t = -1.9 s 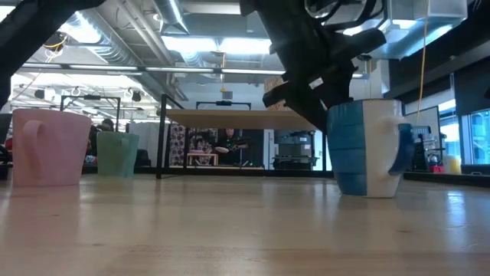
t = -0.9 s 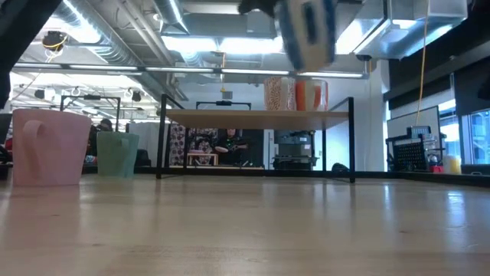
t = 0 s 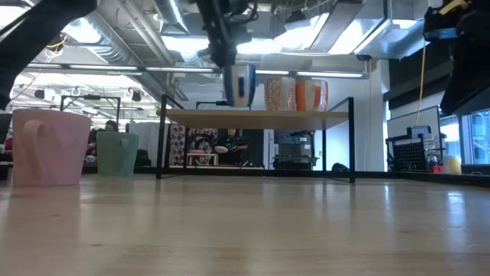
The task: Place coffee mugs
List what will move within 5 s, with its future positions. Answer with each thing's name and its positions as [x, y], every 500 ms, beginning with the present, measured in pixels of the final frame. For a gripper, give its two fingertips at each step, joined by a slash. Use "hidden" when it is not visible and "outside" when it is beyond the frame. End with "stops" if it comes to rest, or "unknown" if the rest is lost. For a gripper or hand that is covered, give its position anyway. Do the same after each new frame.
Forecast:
blue and white mug: [239, 86] [244, 90] [247, 94] stops
robot's left gripper: [235, 78]/[235, 78] [240, 91]/[240, 90] [240, 92]/[242, 91] [240, 92]/[244, 91] [241, 89]/[247, 87] [236, 51]/[242, 48] outside outside outside outside outside
robot's right gripper: [441, 110]/[444, 113] [438, 111]/[441, 114] [438, 111]/[441, 114] [438, 110]/[440, 114] [442, 111]/[444, 115] [446, 113]/[447, 116] [438, 109]/[440, 113] [391, 12]/[384, 41] outside/[338, 15] [335, 25]/[339, 52] [338, 34]/[342, 59]

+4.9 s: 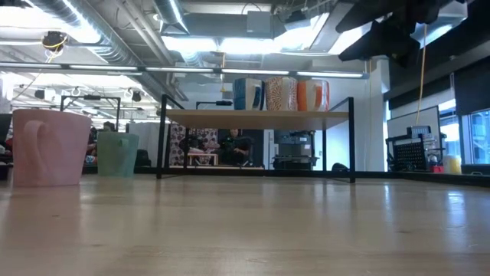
orange faceted mug: hidden hidden [2, 51] [169, 84] [238, 136] [242, 148] [242, 148] [242, 148] [242, 148] [240, 148] [246, 138]
robot's left gripper: outside outside outside [199, 85]/[199, 84] [235, 134]/[235, 134] [236, 136]/[239, 134] [230, 45]/[229, 36] [180, 56]/[175, 48] [172, 55]/[167, 47] stops
robot's right gripper: [337, 33]/[341, 57] [341, 39]/[345, 62] [352, 43]/[353, 67] [411, 96]/[407, 109] [444, 109]/[437, 118] [436, 108]/[430, 116] [402, 29]/[393, 60] [326, 31]/[335, 55] [262, 101]/[291, 117] [241, 123]/[271, 135] [252, 138]/[255, 139]

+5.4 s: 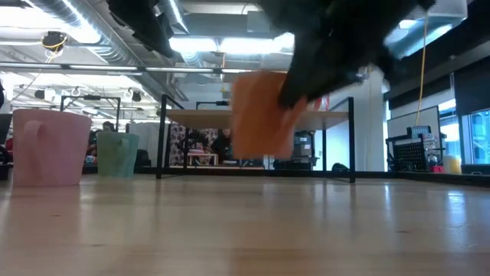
orange faceted mug: [266, 115] [304, 68] [313, 72] [320, 79] [322, 85] [324, 89] stops
robot's left gripper: [172, 55]/[167, 47] [161, 32]/[158, 23] [161, 30]/[159, 22] [162, 32]/[160, 24] [163, 32]/[161, 25] [164, 32]/[162, 24] [164, 32]/[163, 24] [159, 29]/[156, 19] [83, 82]/[78, 75] [71, 122]/[70, 120] [50, 144]/[48, 143]
robot's right gripper: [281, 101]/[284, 102] [317, 54]/[319, 55] [334, 38]/[336, 38] [324, 66]/[326, 67] [327, 76]/[329, 76] [324, 85]/[328, 85] [320, 76]/[336, 78] [305, 3]/[318, 20] [290, 44]/[304, 59] [281, 45]/[296, 61] [282, 45]/[296, 61]

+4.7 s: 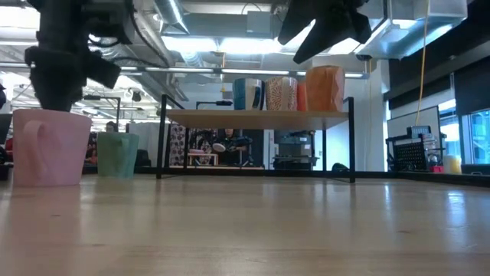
pink faceted mug: [50, 147] [43, 146] [69, 131] [136, 137] [193, 143] [206, 145] [220, 148] [223, 148] [225, 143] [238, 119] [250, 96]
robot's left gripper: [59, 134]/[57, 132] [57, 143]/[57, 143] [84, 133]/[84, 132] [157, 126]/[157, 126] [196, 144]/[196, 143] [213, 134]/[217, 130] [199, 41]/[195, 32] outside outside outside outside
robot's right gripper: [281, 44]/[296, 61] [281, 43]/[296, 60] [276, 38]/[291, 57] [280, 57]/[296, 72] [355, 80]/[365, 92] [427, 83]/[420, 97] [343, 9]/[355, 55] outside/[241, 30] [197, 88]/[231, 103] [205, 134]/[220, 138] [244, 123]/[248, 124]

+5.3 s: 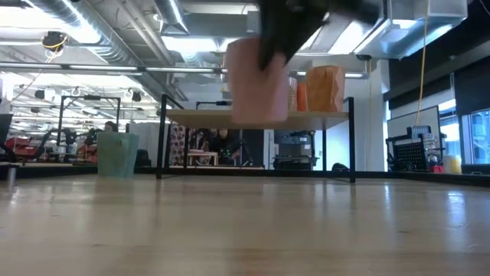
pink faceted mug: [258, 81] [276, 45] [271, 57] [279, 83] [282, 85] [283, 87] stops
robot's left gripper: outside outside outside outside outside outside outside outside outside [127, 22]/[123, 13] [128, 73]/[132, 71]
robot's right gripper: [264, 70]/[268, 71] [283, 33]/[286, 34] [276, 45]/[279, 46] [281, 72]/[283, 72] [283, 75]/[286, 76] [284, 78]/[287, 78] [282, 85]/[286, 85] [282, 84]/[296, 84] [275, 50]/[289, 52] [283, 56]/[298, 63] [349, 132]/[362, 133]

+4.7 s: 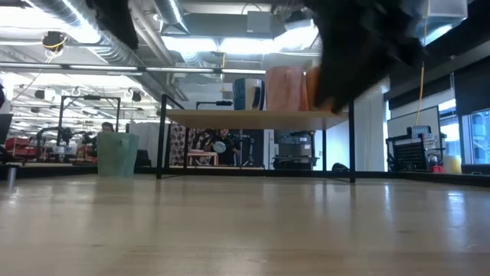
green faceted mug: [117, 154] [117, 154] [117, 154] [117, 150] [118, 128] [119, 106] [129, 106] [152, 140] [173, 148] [186, 149] [186, 149]
robot's left gripper: [137, 49]/[138, 43] [121, 94]/[125, 92] [113, 126]/[116, 125] [111, 140]/[111, 140] [107, 140]/[107, 140] [100, 88]/[100, 88] [127, 75]/[126, 74] [134, 126]/[133, 126] [162, 119]/[159, 118] [173, 94]/[160, 90] [110, 8]/outside
robot's right gripper: [313, 104]/[329, 109] [349, 133]/[361, 132] [354, 125]/[366, 125] [356, 126]/[368, 125] [354, 125]/[366, 125] [349, 125]/[362, 124] [344, 124]/[355, 123] [344, 124]/[355, 124] [343, 124]/[354, 124] [311, 110]/[325, 116] [219, 23]/[246, 57]

